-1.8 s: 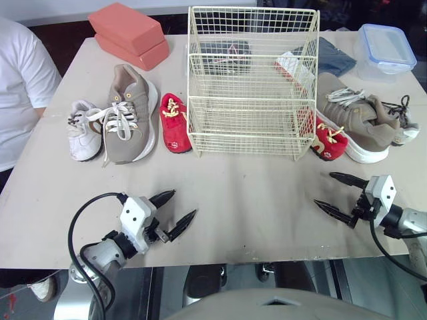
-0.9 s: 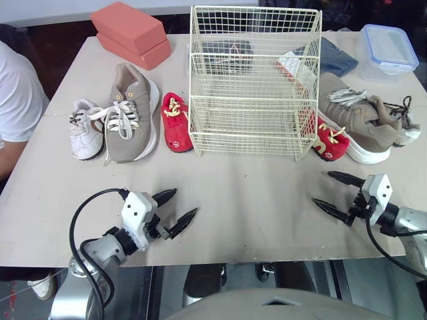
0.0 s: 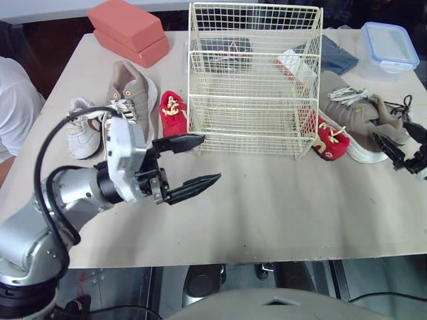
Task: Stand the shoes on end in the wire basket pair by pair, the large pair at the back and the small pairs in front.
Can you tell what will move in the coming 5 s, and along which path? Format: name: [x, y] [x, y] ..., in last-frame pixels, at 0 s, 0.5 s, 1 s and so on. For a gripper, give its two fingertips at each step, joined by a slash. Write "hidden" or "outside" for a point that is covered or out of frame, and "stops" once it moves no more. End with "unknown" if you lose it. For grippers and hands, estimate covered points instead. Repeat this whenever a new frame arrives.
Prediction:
large taupe sneaker: [355, 118] [354, 117] [371, 101] [322, 23] [242, 103] [238, 108] [235, 111] [235, 89] [242, 55] [261, 59] [267, 43]
left gripper: [205, 138]/[222, 175] [221, 130]/[233, 177] [223, 120]/[234, 167] [187, 83]/[200, 128] [149, 65]/[155, 115] [171, 89]/[168, 133] [182, 108]/[177, 141] [183, 99]/[187, 118] [194, 70]/[207, 87] [212, 83]/[223, 99] [204, 73]/[219, 100]
right gripper: [403, 124]/[372, 133] [394, 125]/[376, 129] [410, 115]/[401, 116] [392, 32]/[383, 35] [302, 91]/[300, 109] [290, 102]/[287, 112] [283, 104]/[279, 109] [305, 59]/[291, 93] [348, 0]/[316, 55] [324, 15]/[300, 23] [322, 4]/[307, 7]

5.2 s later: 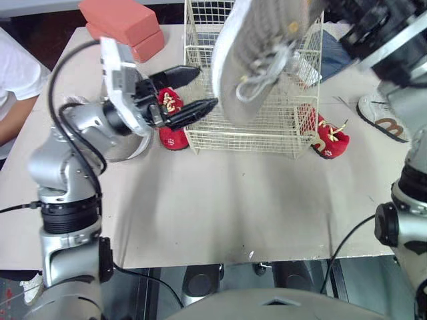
large taupe sneaker: [269, 37] [314, 0] [294, 27] [292, 44] [282, 46] stops
large taupe sneaker: [127, 113] [127, 113] [127, 113] [127, 113] [127, 113] [127, 113] [127, 113] [124, 111] [118, 105] [80, 10] [191, 3]
left gripper: [201, 69]/[218, 101] [179, 55]/[202, 89] [178, 55]/[204, 89] [167, 57]/[193, 88] [140, 59]/[167, 87] [86, 56]/[112, 71] [98, 97]/[110, 93] [112, 109]/[115, 102] [100, 101]/[103, 95] outside outside
right gripper: [322, 0]/[310, 0] outside [328, 0]/[320, 7] [331, 11]/[320, 22] [337, 15]/[304, 43] [320, 49]/[289, 84] [284, 87]/[261, 127] [277, 94]/[255, 137] [277, 96]/[255, 138] [277, 87]/[254, 128] [294, 68]/[265, 107]

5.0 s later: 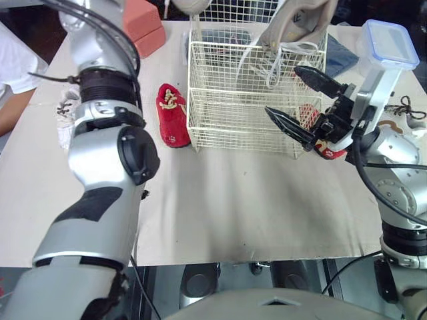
large taupe sneaker: [191, 3] [222, 4] [232, 17] [232, 28] [233, 36] [230, 40] stops
small red shoe: [322, 133] [322, 133] [322, 133] [322, 133] [322, 133] [322, 133] [322, 133] [322, 133] [345, 100] [368, 67] [310, 105]
left gripper: outside outside [202, 0]/[209, 0] [209, 0]/[222, 0] [165, 0]/[209, 7] [187, 0]/[231, 11] [202, 17]/[228, 59] [223, 101]/[231, 142] [223, 103]/[229, 143] [222, 105]/[227, 145] [219, 102]/[222, 142]
right gripper: [294, 68]/[265, 107] [321, 55]/[284, 87] [323, 61]/[286, 89] [326, 62]/[288, 89] [330, 59]/[292, 87] [330, 59]/[292, 88] [366, 101]/[332, 119] [357, 139]/[327, 150] [376, 116]/[354, 124] [395, 93]/[381, 99] [349, 113]/[343, 116]

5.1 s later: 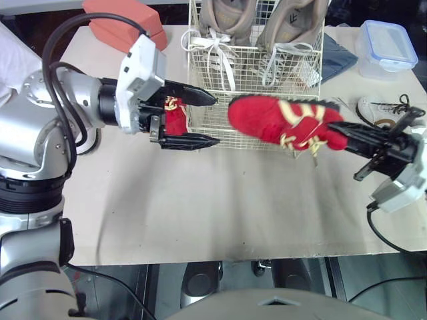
small red shoe: [288, 123] [262, 151] [250, 154] [247, 150] [268, 129] [292, 108] [285, 110] [303, 58] [302, 63] [293, 89] [294, 89]
left gripper: [218, 101]/[221, 141] [227, 120]/[223, 158] [251, 131]/[243, 161] [243, 138]/[242, 151] [256, 121]/[260, 133] [275, 105]/[281, 117] [271, 111]/[277, 128] [247, 89]/[259, 117] [223, 77]/[242, 109] [211, 80]/[231, 110] [173, 89]/[193, 108]
right gripper: [332, 123]/[326, 125] [298, 142]/[294, 146] [282, 143]/[278, 147] [278, 139]/[273, 142] [319, 117]/[298, 155] [315, 112]/[293, 132] [310, 106]/[297, 115] [340, 47]/[328, 50] [329, 51]/[320, 56] [327, 75]/[300, 88] [320, 92]/[289, 122]

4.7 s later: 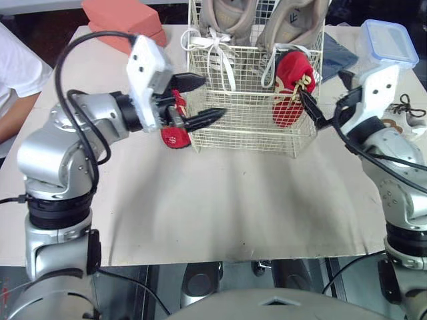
large taupe sneaker: [228, 40] [228, 40] [228, 40] [228, 40] [228, 40] [228, 40] [233, 41] [237, 43] [235, 46] [233, 45] [230, 45]
small red shoe: [174, 120] [174, 120] [174, 120] [162, 105] [159, 59] [191, 24] [216, 34] [223, 58] [225, 71] [225, 74] [225, 77]
left gripper: [207, 80]/[227, 110] [150, 95]/[170, 106] [171, 113]/[179, 110] [156, 105]/[160, 100] [150, 50]/[147, 41] [167, 6]/[171, 2] [189, 19]/[200, 25] [200, 49]/[215, 63] [203, 66]/[223, 87] [209, 72]/[226, 100] [215, 78]/[229, 114]
right gripper: [340, 71]/[300, 90] [307, 105]/[282, 144] [295, 117]/[272, 156] [296, 113]/[271, 151] [296, 103]/[269, 140] [297, 95]/[269, 131] [300, 92]/[271, 127] [306, 89]/[274, 123] [325, 92]/[292, 121] [362, 104]/[330, 124] [398, 117]/[367, 127]

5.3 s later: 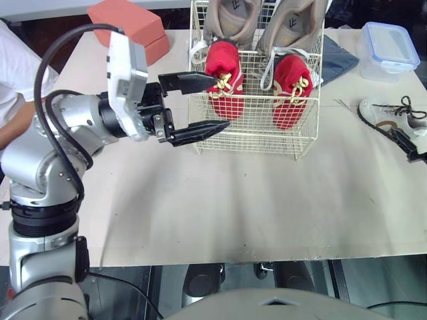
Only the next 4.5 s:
small white shoe with brown laces: [391, 120] [391, 120] [387, 119] [396, 111] [391, 23] [264, 119] [240, 152] [236, 140] [238, 127] [240, 113]
left gripper: [218, 81]/[231, 122] [230, 94]/[240, 136] [231, 99]/[242, 143] [230, 104]/[240, 147] [214, 93]/[222, 131] [202, 95]/[209, 129] [211, 123]/[214, 150] [218, 137]/[219, 150] [218, 128]/[221, 137] [219, 119]/[224, 123]
right gripper: [420, 125]/[390, 129] [415, 126]/[395, 129] [410, 125]/[402, 129] [420, 118]/[414, 121] outside [307, 112]/[306, 121] [265, 131]/[269, 140] [261, 119]/[261, 133] [275, 100]/[267, 129] [289, 81]/[274, 125]

